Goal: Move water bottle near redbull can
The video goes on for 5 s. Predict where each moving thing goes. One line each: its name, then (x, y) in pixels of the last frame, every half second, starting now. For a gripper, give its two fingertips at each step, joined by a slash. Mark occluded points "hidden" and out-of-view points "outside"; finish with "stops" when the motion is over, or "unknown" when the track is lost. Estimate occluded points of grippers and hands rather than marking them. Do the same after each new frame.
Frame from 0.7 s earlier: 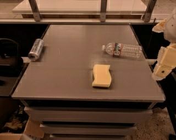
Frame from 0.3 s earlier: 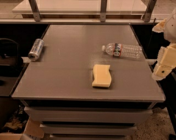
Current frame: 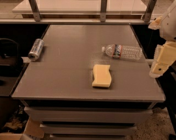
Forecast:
clear plastic water bottle: (123, 52) (123, 51) (123, 51) (123, 51) (123, 51) (123, 51) (123, 50) (117, 47) (104, 45) (101, 45) (86, 46)
robot gripper: (154, 76)/(156, 59) (144, 69)/(144, 54) (137, 64)/(135, 49) (132, 61)/(130, 47) (128, 61)/(127, 47) (126, 61)/(125, 49) (125, 58)/(124, 49) (120, 54)/(118, 46) (109, 53)/(105, 45) (106, 52)/(102, 45) (93, 51)/(84, 44)

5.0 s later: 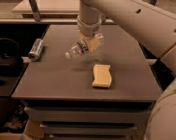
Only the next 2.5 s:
clear plastic water bottle: (86, 46) (73, 47) (61, 48) (51, 48) (45, 47) (42, 46)
robot gripper: (93, 51)/(84, 44) (80, 51)/(70, 44) (68, 51)/(57, 45) (59, 51)/(47, 45) (53, 49)/(42, 43) (51, 49)/(41, 42)

